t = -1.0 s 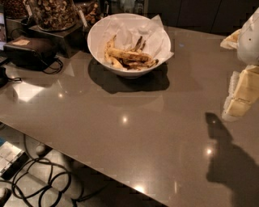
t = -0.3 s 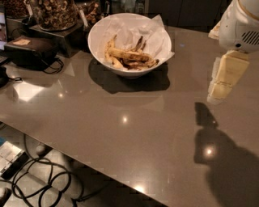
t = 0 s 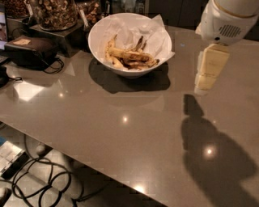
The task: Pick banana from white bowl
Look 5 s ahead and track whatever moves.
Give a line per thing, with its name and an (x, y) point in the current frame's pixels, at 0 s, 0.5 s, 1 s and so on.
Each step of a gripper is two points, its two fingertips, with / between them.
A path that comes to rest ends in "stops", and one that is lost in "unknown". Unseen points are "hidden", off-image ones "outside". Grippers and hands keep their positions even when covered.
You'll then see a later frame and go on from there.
robot gripper: (200, 93)/(198, 82) (195, 92)/(194, 81) (179, 86)/(178, 75) (167, 79)/(166, 69) (165, 79)/(164, 70) (156, 69)/(155, 60) (148, 64)/(147, 54) (140, 61)/(141, 51) (133, 57)/(134, 48) (131, 60)/(132, 50) (129, 62)/(131, 53)

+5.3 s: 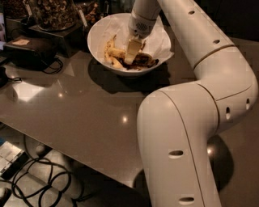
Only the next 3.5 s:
browned banana: (129, 55) (131, 53) (130, 50) (126, 46) (122, 43) (117, 42) (110, 42) (107, 44)
robot gripper: (127, 63)/(129, 54) (131, 60)/(132, 52) (129, 57)/(131, 49) (126, 54)/(128, 46) (124, 51)/(125, 43) (118, 50)/(120, 42) (110, 51)/(112, 43) (108, 53)/(110, 44)

